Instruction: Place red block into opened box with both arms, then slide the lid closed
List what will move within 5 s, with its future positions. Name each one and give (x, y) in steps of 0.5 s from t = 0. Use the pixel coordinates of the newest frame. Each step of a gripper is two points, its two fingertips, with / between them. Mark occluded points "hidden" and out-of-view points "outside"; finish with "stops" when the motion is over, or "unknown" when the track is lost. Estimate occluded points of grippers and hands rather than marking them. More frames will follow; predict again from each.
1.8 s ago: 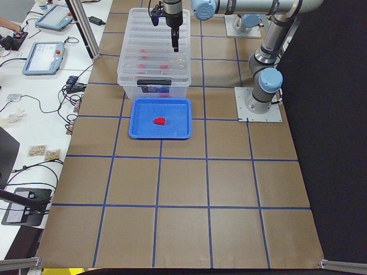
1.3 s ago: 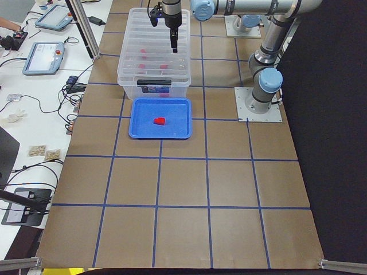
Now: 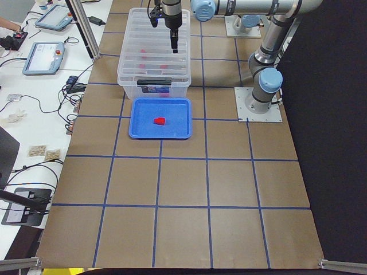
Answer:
clear plastic lid: (155, 44) (156, 36) (157, 29) (157, 22) (158, 18) stops
black robot gripper: (175, 53)/(174, 48) (174, 56)/(173, 52) (173, 60)/(172, 55) (172, 64)/(171, 60) (171, 74)/(169, 70) (165, 94)/(164, 90) (160, 115)/(159, 109) (157, 126)/(157, 120) (157, 131)/(156, 125) (154, 129)/(154, 124) (152, 127)/(152, 123)

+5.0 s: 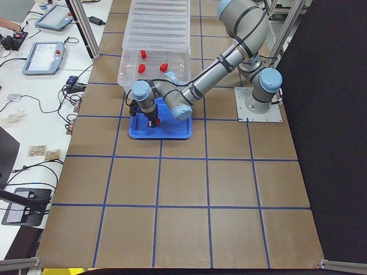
red block: (155, 121) (152, 98) (149, 76) (153, 76) (156, 76) hidden hidden hidden hidden hidden hidden
black robot gripper: (152, 127)/(152, 123) (150, 102)/(149, 99) (148, 80)/(147, 76) (151, 79)/(151, 76) (155, 79)/(154, 76) (158, 81)/(157, 78) (159, 84)/(159, 81) (160, 86)/(159, 82) (160, 87)/(159, 82) (160, 86)/(159, 82) (160, 82)/(159, 77)

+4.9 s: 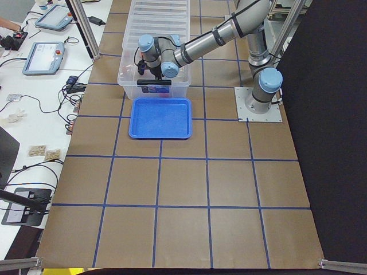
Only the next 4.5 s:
clear plastic lid: (158, 18) (158, 18) (158, 18) (158, 18) (157, 22) (157, 26) (156, 31) (156, 38) (155, 44) (155, 44)
black robot gripper: (159, 84)/(158, 80) (163, 74)/(162, 70) (167, 64)/(165, 60) (170, 54)/(169, 50) (172, 54)/(171, 49) (174, 54)/(172, 49) stops

